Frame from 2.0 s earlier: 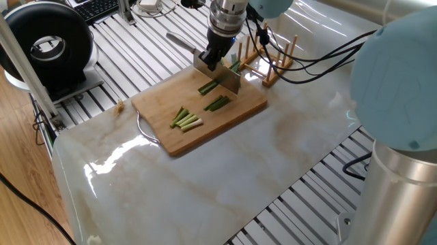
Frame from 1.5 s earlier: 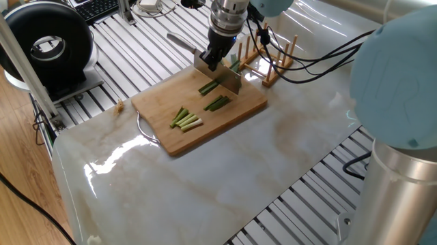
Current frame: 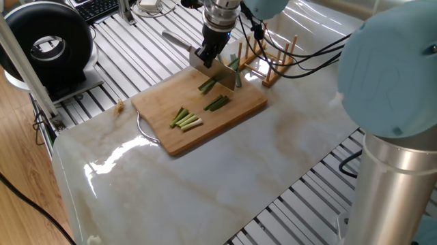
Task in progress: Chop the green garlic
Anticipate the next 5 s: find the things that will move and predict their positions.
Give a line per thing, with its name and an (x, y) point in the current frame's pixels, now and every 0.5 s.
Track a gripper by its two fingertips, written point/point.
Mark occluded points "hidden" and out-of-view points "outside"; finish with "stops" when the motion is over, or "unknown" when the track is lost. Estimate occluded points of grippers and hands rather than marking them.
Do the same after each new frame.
steel cleaver: (203, 64) (201, 63) (198, 61) (196, 59) (193, 60) (194, 61) (196, 62) (198, 64) (200, 65) (199, 64) (197, 62)
gripper: (202, 65)/(202, 65) (202, 62)/(202, 62) (197, 62)/(198, 62) (197, 61)/(198, 61) (194, 62)/(194, 62) (193, 64)/(194, 64) (197, 66)/(198, 66) (202, 67)/(202, 67) (204, 68)/(205, 67) (201, 65)/(202, 65) (197, 63)/(197, 63)

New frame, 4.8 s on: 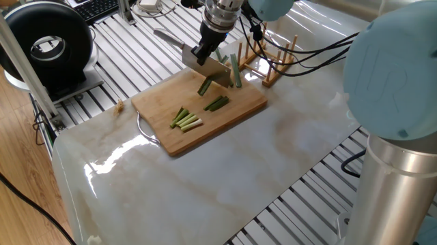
gripper: (200, 63)/(200, 62) (194, 64)/(194, 64) (197, 64)/(197, 63) (198, 64)/(198, 64) (199, 58)/(200, 58) (197, 57)/(198, 57) (195, 59)/(196, 59) (194, 61)/(194, 61) (194, 63)/(195, 63) (195, 62)/(196, 62) (191, 63)/(191, 63)

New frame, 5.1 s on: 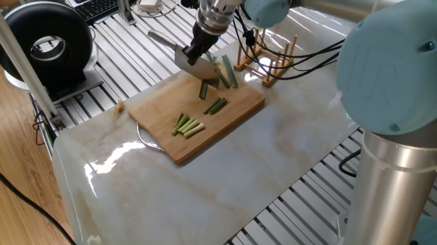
steel cleaver: (189, 63) (189, 60) (189, 58) (189, 54) (190, 50) (192, 49) (193, 47) (194, 44) (202, 37) (210, 36) (211, 34)
gripper: (190, 63)/(191, 63) (193, 59)/(193, 58) (191, 58)/(191, 57) (192, 57)/(193, 57) (191, 47)/(191, 47) (194, 47)/(194, 46) (195, 48)/(196, 48) (194, 45)/(195, 45) (203, 38)/(204, 37) (212, 37)/(212, 37) (214, 36)/(214, 36)

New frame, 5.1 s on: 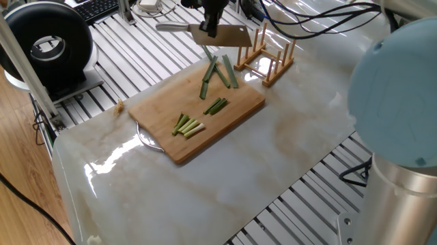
steel cleaver: (210, 34) (206, 34) (202, 36) (212, 33) (229, 23) (236, 18) (239, 19) (242, 19) (249, 24) (254, 32) (253, 38)
gripper: (213, 36)/(213, 35) (208, 35)/(208, 35) (201, 38)/(201, 38) (212, 36)/(213, 35) (230, 27)/(230, 27) (237, 21)/(238, 21) (240, 21)/(240, 21) (242, 20)/(242, 19) (250, 25)/(250, 24) (255, 33)/(255, 33) (254, 40)/(255, 39)

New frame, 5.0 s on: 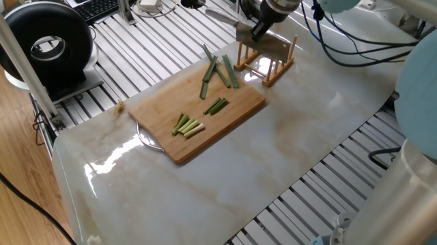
steel cleaver: (253, 38) (256, 43) (257, 44) (254, 43) (253, 51) (254, 53) stops
gripper: (255, 39)/(255, 39) (257, 45)/(257, 45) (259, 46)/(259, 46) (255, 45)/(257, 44) (254, 47)/(256, 44) (256, 48)/(259, 45) (257, 47)/(260, 43) (260, 43)/(260, 43) (252, 45)/(253, 45) (239, 46)/(239, 46) (230, 46)/(230, 45)

